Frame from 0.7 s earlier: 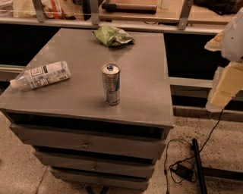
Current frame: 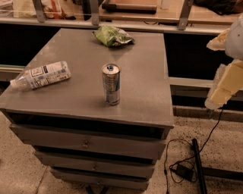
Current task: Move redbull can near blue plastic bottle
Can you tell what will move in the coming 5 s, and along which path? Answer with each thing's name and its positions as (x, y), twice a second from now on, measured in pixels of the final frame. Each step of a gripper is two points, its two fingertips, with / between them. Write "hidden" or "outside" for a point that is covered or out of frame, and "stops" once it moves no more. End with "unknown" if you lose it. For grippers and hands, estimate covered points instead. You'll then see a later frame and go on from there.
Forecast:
robot gripper: (209, 105)/(208, 45) (186, 99)/(189, 43) (163, 93)/(170, 40) (145, 90)/(155, 39) (136, 91)/(148, 40) (129, 92)/(141, 43) (122, 94)/(134, 48) (117, 97)/(126, 54) (113, 101)/(121, 61) (107, 102)/(116, 67) (101, 91)/(107, 72)

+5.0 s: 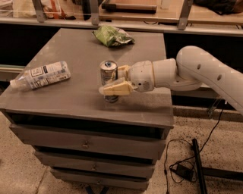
Red Bull can: (110, 81) (106, 69) (102, 60) (97, 55) (90, 52) (85, 54) (82, 56) (81, 57) (80, 57) stops
robot gripper: (101, 91)/(107, 72) (98, 77)/(103, 60) (94, 67)/(99, 52) (88, 61)/(93, 48) (81, 57)/(87, 47) (76, 59)/(82, 49) (74, 60)/(79, 50) (72, 61)/(78, 51) (70, 62)/(77, 50) (68, 66)/(82, 48) (77, 70)/(97, 44)

